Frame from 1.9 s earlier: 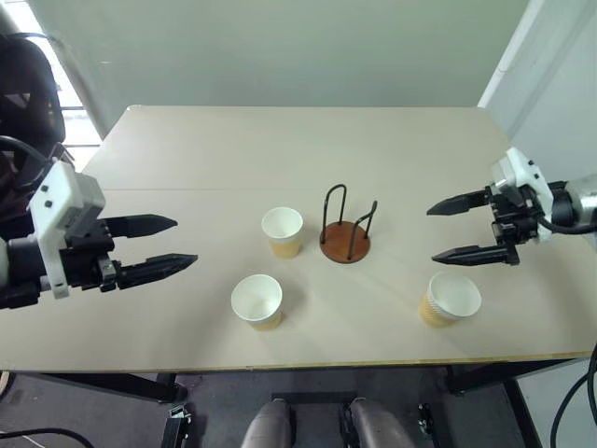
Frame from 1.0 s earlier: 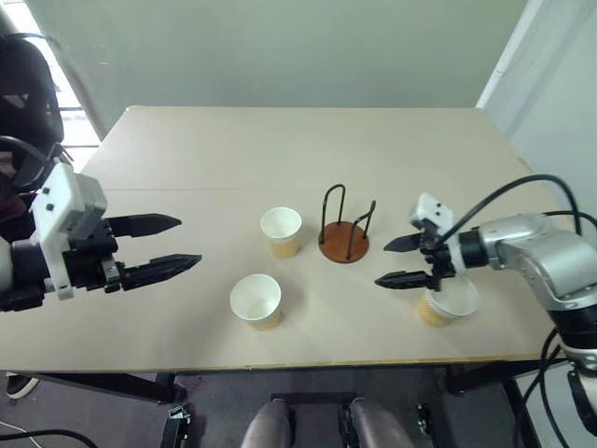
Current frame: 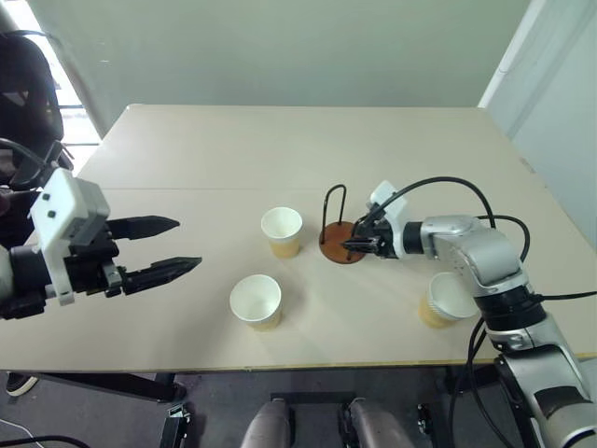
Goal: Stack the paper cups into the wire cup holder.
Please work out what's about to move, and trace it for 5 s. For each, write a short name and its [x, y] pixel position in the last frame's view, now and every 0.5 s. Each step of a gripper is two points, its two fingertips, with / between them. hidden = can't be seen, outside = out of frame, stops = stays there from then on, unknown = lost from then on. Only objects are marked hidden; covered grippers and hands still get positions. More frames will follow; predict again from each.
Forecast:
wire cup holder with wooden base: [346, 230] [343, 257] [339, 285] [338, 299] stops
tan and white paper cup: [449, 301] [449, 301] [449, 301] [449, 301] [449, 301] [449, 301] [452, 303] [449, 302] [449, 302] [448, 302] [425, 241]
left gripper: [180, 224]/[202, 259] [181, 222]/[202, 258] [182, 221]/[202, 257] [185, 220]/[205, 257] [186, 221]/[205, 257] [190, 220]/[209, 255] [212, 231]/[220, 278] [227, 244]/[227, 300] [229, 243]/[233, 298] [226, 237]/[235, 290] [216, 237]/[227, 286]
right gripper: [351, 235]/[341, 245] [350, 264]/[346, 273] [350, 294]/[351, 301] [351, 308]/[353, 315] [355, 308]/[359, 322] [358, 297]/[373, 340] [400, 248]/[418, 299] [434, 274]/[451, 329] [439, 296]/[454, 349] [449, 305]/[447, 333] [444, 244]/[423, 266]

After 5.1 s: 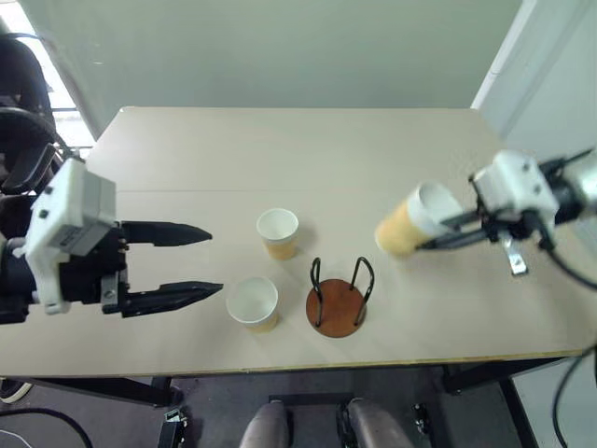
tan and white paper cup: [417, 221] [342, 237] [349, 253] [349, 269] [346, 286] [347, 293] [347, 294] [348, 295] [349, 295] [352, 294] [355, 295]
tan and white paper cup: [253, 304] [253, 304] [253, 304] [253, 304] [253, 304] [253, 305] [252, 307] [251, 308] [249, 303] [248, 287] [284, 227]
left gripper: [213, 237]/[224, 286] [200, 233]/[214, 281] [198, 239]/[212, 287] [203, 243]/[215, 293] [207, 247]/[217, 299] [220, 267]/[223, 320] [233, 286]/[227, 335] [245, 305]/[231, 350] [249, 307]/[238, 343] [246, 292]/[246, 310] [273, 230]/[281, 245]
right gripper: [440, 223]/[416, 247] [364, 235]/[347, 266] [366, 255]/[356, 280] [358, 256]/[363, 292] [345, 253]/[371, 304] [374, 237]/[400, 293] [424, 224]/[443, 287] [474, 211]/[486, 281] [492, 203]/[500, 277] [489, 199]/[494, 273] [496, 190]/[498, 264]

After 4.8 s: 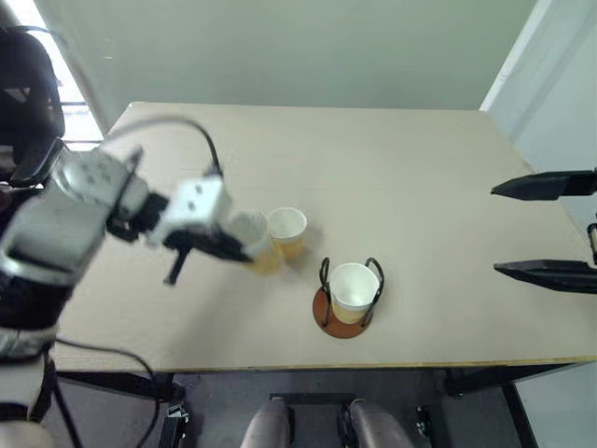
wire cup holder with wooden base: [345, 302] [350, 306] [353, 305] [354, 304] [354, 304] [352, 304] [352, 304] [357, 304] stops
tan and white paper cup: [354, 293] [357, 297] [361, 296] [361, 295] [360, 294] [359, 293] [358, 293] [364, 293] stops
tan and white paper cup: [253, 244] [330, 202] [359, 251] [357, 261] [360, 275] [361, 286] [360, 286] [366, 287] stops
tan and white paper cup: [286, 233] [290, 235] [294, 235] [296, 234] [296, 234] [294, 234] [293, 234] [299, 234] [296, 235] [292, 235] [344, 221]
left gripper: [245, 248]/[254, 260] [314, 203]/[323, 222] [343, 250]/[348, 270] [343, 260]/[346, 279] [353, 264]/[336, 288] [351, 256]/[319, 288] [313, 226]/[293, 267] [305, 233]/[291, 269] [298, 237]/[293, 261] [290, 238]/[293, 249] [333, 223]/[338, 242]
right gripper: [491, 191]/[493, 266] [503, 188]/[504, 260] [520, 189]/[514, 267] [533, 190]/[525, 270] [529, 192]/[519, 271] [524, 193]/[514, 271] [517, 187]/[507, 264] [512, 186]/[503, 261] [514, 189]/[505, 263] [516, 188]/[505, 262] [521, 187]/[509, 260]

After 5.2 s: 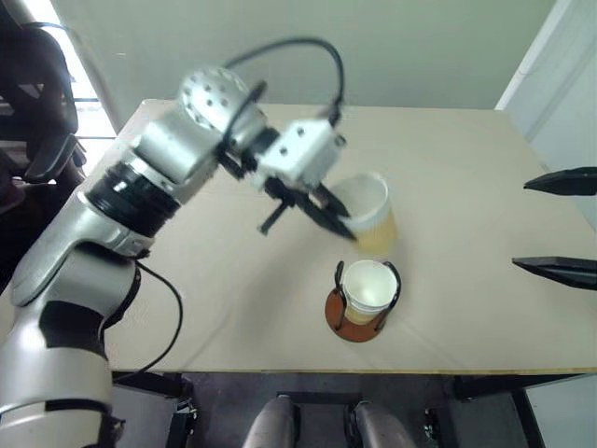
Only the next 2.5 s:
tan and white paper cup: [365, 215] [367, 254] [363, 254] [368, 278] [362, 283] [366, 284]
left gripper: [351, 217]/[356, 239] [355, 258]/[356, 275] [354, 251]/[353, 274] [391, 237]/[356, 278] [284, 191]/[273, 236] [197, 169]/[210, 214]
right gripper: [523, 187]/[511, 259] [532, 190]/[518, 266] [534, 192]/[518, 268] [534, 188]/[517, 265] [514, 189]/[503, 255] [493, 187]/[491, 245]

